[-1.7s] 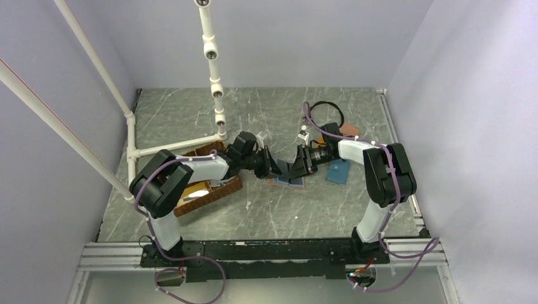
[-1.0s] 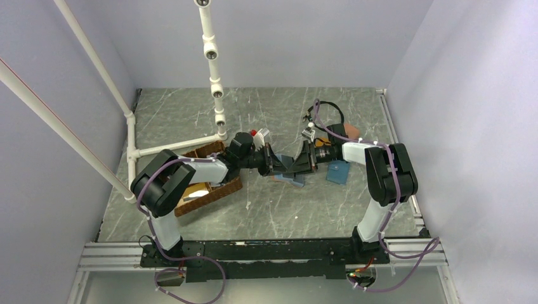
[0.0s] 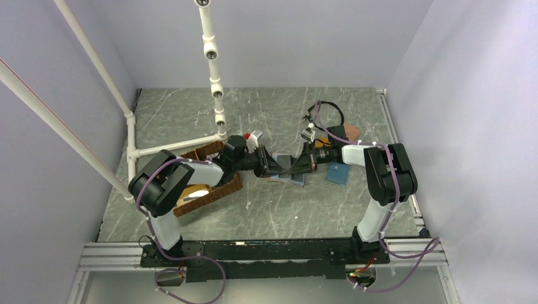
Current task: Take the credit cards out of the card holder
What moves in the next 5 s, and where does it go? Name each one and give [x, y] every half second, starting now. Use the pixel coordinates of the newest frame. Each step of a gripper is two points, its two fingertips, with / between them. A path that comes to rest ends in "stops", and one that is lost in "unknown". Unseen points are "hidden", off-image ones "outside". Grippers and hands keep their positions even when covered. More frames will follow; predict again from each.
brown card holder with clear sleeves: [286, 171] [285, 174] [285, 176] [284, 176] [280, 177] [276, 177] stops
robot's left gripper: [284, 171]/[285, 170] [280, 172]/[281, 171] [279, 174]/[279, 174] [278, 175]/[278, 175] [278, 177]/[278, 177] [271, 175]/[271, 175] [268, 176]/[268, 176] [262, 171]/[264, 170] [246, 164]/[257, 160] [242, 163]/[255, 155] [263, 162]/[269, 159]

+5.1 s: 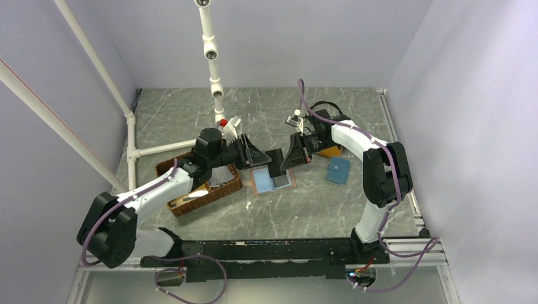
black credit card: [276, 162] [276, 163] [260, 170] [226, 168] [190, 168] hidden hidden hidden hidden hidden hidden
robot's left gripper: [267, 161]/[271, 159] [272, 161]/[272, 161] [258, 167]/[258, 167] [227, 167]/[227, 167] [195, 163]/[195, 163] [179, 163]/[179, 163] [173, 165]/[173, 165] [173, 166]/[173, 166] [174, 166]/[174, 166] [176, 165]/[176, 165] [173, 162]/[180, 167]
robot's right gripper: [280, 169]/[280, 169] [280, 169]/[280, 169] [282, 173]/[280, 171] [283, 175]/[281, 172] stops

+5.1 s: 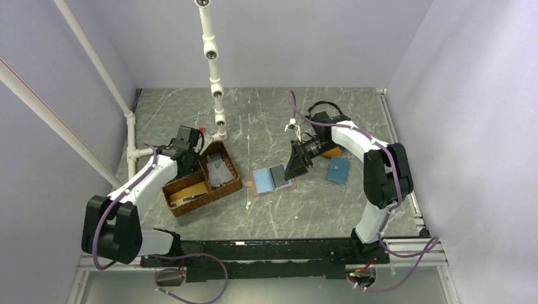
robot's left gripper: [173, 162]/[181, 168] [182, 155]/[197, 158] [198, 155]/[219, 151] [229, 154]/[242, 147] [256, 161]/[265, 154] [266, 173]/[273, 169] [268, 180]/[274, 177] [268, 182]/[272, 180] stops

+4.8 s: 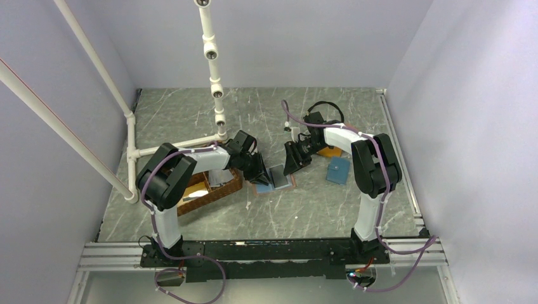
robot's right gripper: [284, 174]/[289, 172] [285, 174]/[288, 174] [283, 175]/[285, 175] [280, 176]/[284, 176] [284, 177]/[284, 177] [285, 176]/[286, 176] [284, 175]/[287, 174] [282, 176]/[285, 176] [281, 178]/[282, 178] stops

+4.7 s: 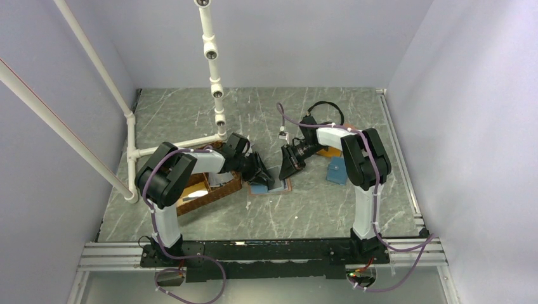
robot's left gripper: [268, 184]/[273, 180] [266, 183]/[272, 177] [265, 179]/[271, 174] [267, 180]/[272, 175] [271, 176]/[273, 174] [273, 173]/[273, 173] [275, 179]/[275, 179] [275, 184]/[275, 184] stops
robot's right gripper: [279, 179]/[281, 179] [280, 179]/[280, 179] [283, 180]/[284, 180] [283, 180]/[284, 180] [284, 181]/[284, 181] [286, 183]/[286, 183] [289, 182]/[290, 182] [290, 175]/[293, 175] [287, 179]/[290, 179] stops

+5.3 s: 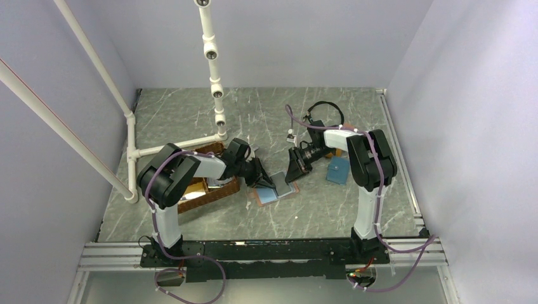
robot's left gripper: [274, 187]/[275, 186] [273, 187]/[275, 186] [271, 185]/[276, 180] [270, 187]/[275, 182] [270, 187]/[275, 182] [269, 187]/[275, 182] [269, 188]/[274, 182] [269, 187]/[274, 181] [268, 187]/[278, 173] [268, 187]/[278, 173] [268, 180]/[278, 168]
robot's right gripper: [285, 181]/[287, 181] [286, 182]/[286, 182] [284, 178]/[284, 178] [283, 181]/[284, 181] [279, 182]/[283, 183] [277, 180]/[279, 181] [277, 182]/[279, 182] [277, 181]/[280, 182] [272, 184]/[274, 185] [272, 187]/[275, 188] [276, 181]/[280, 182]

